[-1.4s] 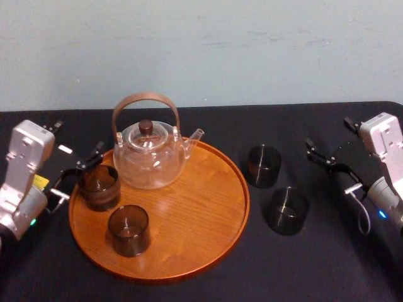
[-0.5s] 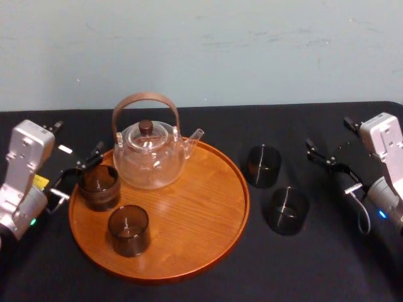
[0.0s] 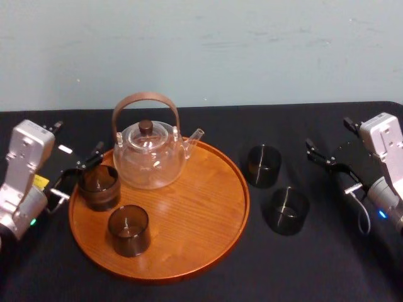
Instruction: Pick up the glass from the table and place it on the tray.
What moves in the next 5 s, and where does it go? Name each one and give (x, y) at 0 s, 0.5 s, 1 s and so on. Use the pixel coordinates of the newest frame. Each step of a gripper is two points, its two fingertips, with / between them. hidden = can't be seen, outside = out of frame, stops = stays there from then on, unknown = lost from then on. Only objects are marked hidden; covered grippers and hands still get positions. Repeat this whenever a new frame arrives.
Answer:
robot's right gripper: (310, 138)/(346, 120) (310, 138)/(346, 120) (313, 145)/(349, 127) (320, 165)/(354, 146) (316, 207)/(346, 184) (308, 232)/(334, 205) (298, 224)/(325, 199) (287, 220)/(313, 195) (282, 218)/(307, 193) (274, 217)/(298, 192) (273, 216)/(298, 191)

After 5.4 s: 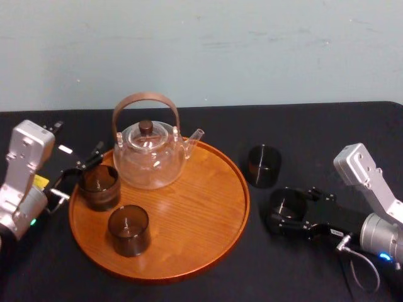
smoky brown glass: (286, 211) (286, 208) (263, 198) (234, 187) (207, 196) (202, 211) (201, 216) (200, 220) (199, 223) stops
robot's right gripper: (274, 214)/(296, 192) (275, 213)/(297, 191) (264, 189)/(286, 165) (227, 189)/(246, 160) (194, 204)/(211, 173) (191, 221)/(206, 189) (191, 226)/(206, 195) (190, 228)/(206, 197) (190, 229)/(207, 195) (191, 228)/(209, 194) (220, 233)/(235, 197)

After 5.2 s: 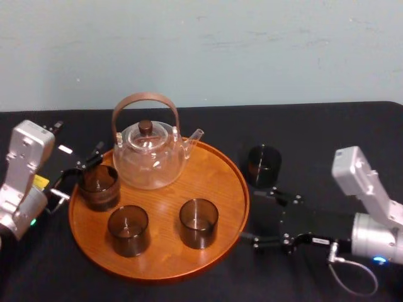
smoky brown glass: (263, 166) (263, 166) (263, 166) (263, 166) (263, 166) (263, 166) (263, 166) (263, 166) (263, 166) (265, 165) (272, 147)
robot's right gripper: (241, 231)/(256, 195) (274, 194)/(298, 170) (277, 180)/(305, 161) (268, 173)/(296, 156) (260, 171)/(287, 154) (252, 169)/(279, 152) (248, 166)/(275, 150) (248, 167)/(274, 150) (249, 166)/(273, 151) (251, 165)/(275, 150) (258, 146)/(282, 130)

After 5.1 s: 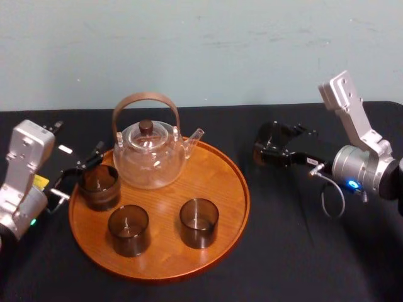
smoky brown glass: (273, 144) (257, 138) (233, 145) (217, 157) (213, 166) (213, 171) (213, 175) (213, 179) stops
robot's right gripper: (258, 144)/(283, 128) (244, 138)/(268, 119) (218, 146)/(239, 124) (200, 162)/(220, 139) (200, 170)/(219, 147) (200, 176)/(219, 154) (200, 180)/(219, 158) (200, 182)/(219, 161) stops

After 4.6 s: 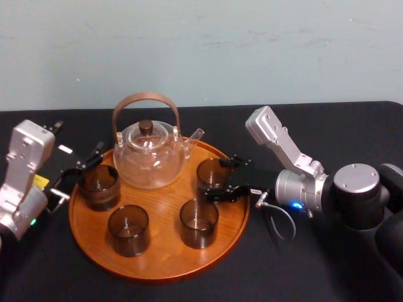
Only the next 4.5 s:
robot's right gripper: (199, 186)/(220, 161) (199, 185)/(220, 161) (209, 187)/(229, 163) (235, 187)/(255, 162) (257, 170)/(281, 146) (287, 136)/(319, 119) (299, 135)/(332, 122) (295, 144)/(328, 132) stops

